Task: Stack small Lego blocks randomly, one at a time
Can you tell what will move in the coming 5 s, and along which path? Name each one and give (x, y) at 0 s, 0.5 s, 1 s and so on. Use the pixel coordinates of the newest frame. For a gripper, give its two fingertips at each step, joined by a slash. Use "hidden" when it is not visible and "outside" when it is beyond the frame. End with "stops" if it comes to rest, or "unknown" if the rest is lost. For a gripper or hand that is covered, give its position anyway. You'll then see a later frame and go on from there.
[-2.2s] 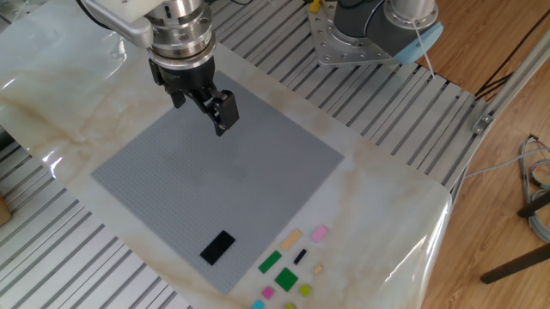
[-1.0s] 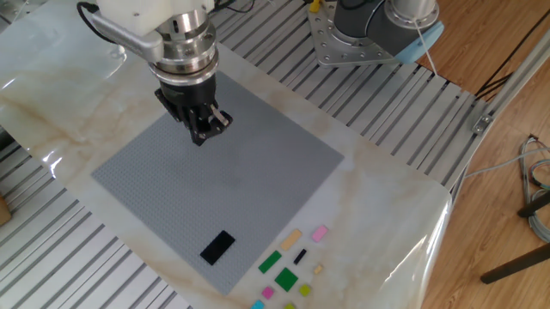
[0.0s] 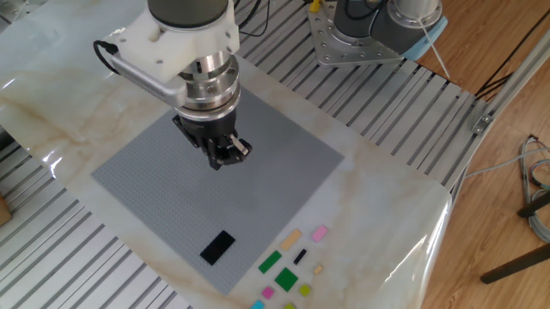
gripper: (220, 165)/(214, 161) (238, 188)/(231, 183) (259, 193)/(239, 180) (271, 209)/(253, 196) (283, 222)/(267, 210) (291, 229)/(273, 216) (297, 231)/(279, 219) (299, 228)/(282, 216) (311, 224)/(294, 212) (317, 222)/(301, 209) (320, 229)/(304, 217)

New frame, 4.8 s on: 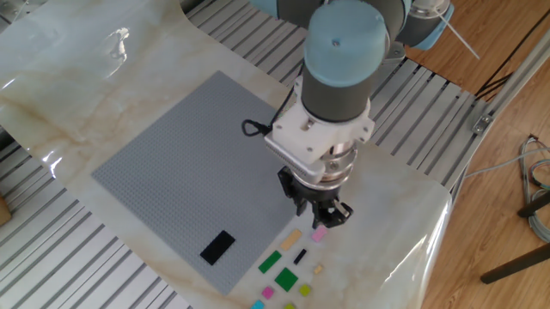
gripper: (318, 223)/(302, 211) (323, 229)/(308, 217) (324, 234)/(310, 222) (323, 234)/(310, 223) (325, 238)/(313, 227) (325, 239)/(313, 228) (325, 240)/(313, 229) (325, 241)/(314, 230) (323, 240)/(315, 233) (314, 232)/(314, 231) (322, 228)/(321, 228)

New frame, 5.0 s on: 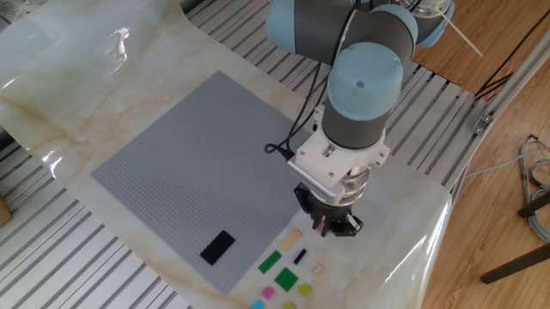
light pink Lego brick: (322, 227) (316, 224) (304, 219) (276, 219) (250, 214) (235, 208) (227, 206) (226, 207) (229, 215) (233, 216) (233, 221)
gripper: (323, 229)/(322, 229) (318, 226)/(317, 226) (303, 220)/(302, 220) (282, 220)/(281, 220) (253, 216)/(252, 216) (234, 206)/(233, 206) (228, 206)/(228, 206) (228, 208)/(227, 207) (232, 216)/(231, 216) (235, 218)/(235, 217) (234, 220)/(234, 220)

